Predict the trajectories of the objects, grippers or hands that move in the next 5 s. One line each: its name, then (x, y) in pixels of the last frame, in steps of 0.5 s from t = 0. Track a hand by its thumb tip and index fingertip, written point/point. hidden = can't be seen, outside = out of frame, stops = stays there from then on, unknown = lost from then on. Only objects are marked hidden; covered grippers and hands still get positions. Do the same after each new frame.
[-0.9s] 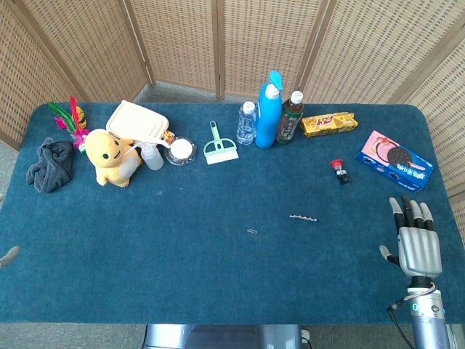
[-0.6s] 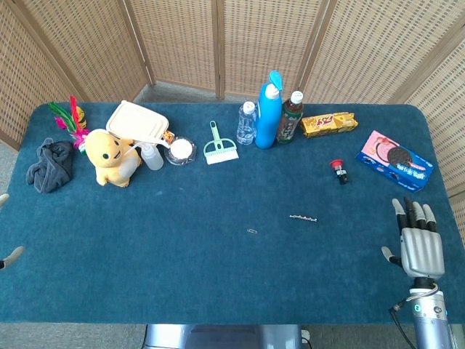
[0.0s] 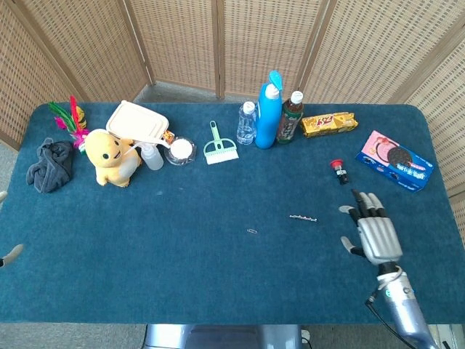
right robot hand: (342, 238)/(340, 209) (305, 233)/(299, 212) (289, 225)/(285, 213) (289, 223)/(285, 211) (291, 225)/(284, 201) (289, 229)/(284, 208) (288, 223)/(286, 214) (288, 222)/(287, 214) (291, 222)/(289, 215) stops

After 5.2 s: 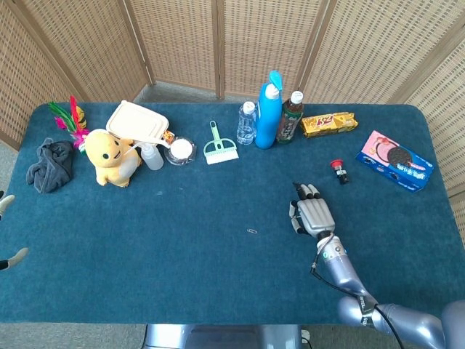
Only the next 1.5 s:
small beaded metal rod: (303, 218) (300, 220) (286, 223) hidden
right robot hand: (293, 220)/(291, 216) (289, 220)/(288, 217) (275, 222)/(272, 220) (252, 222)/(250, 219)

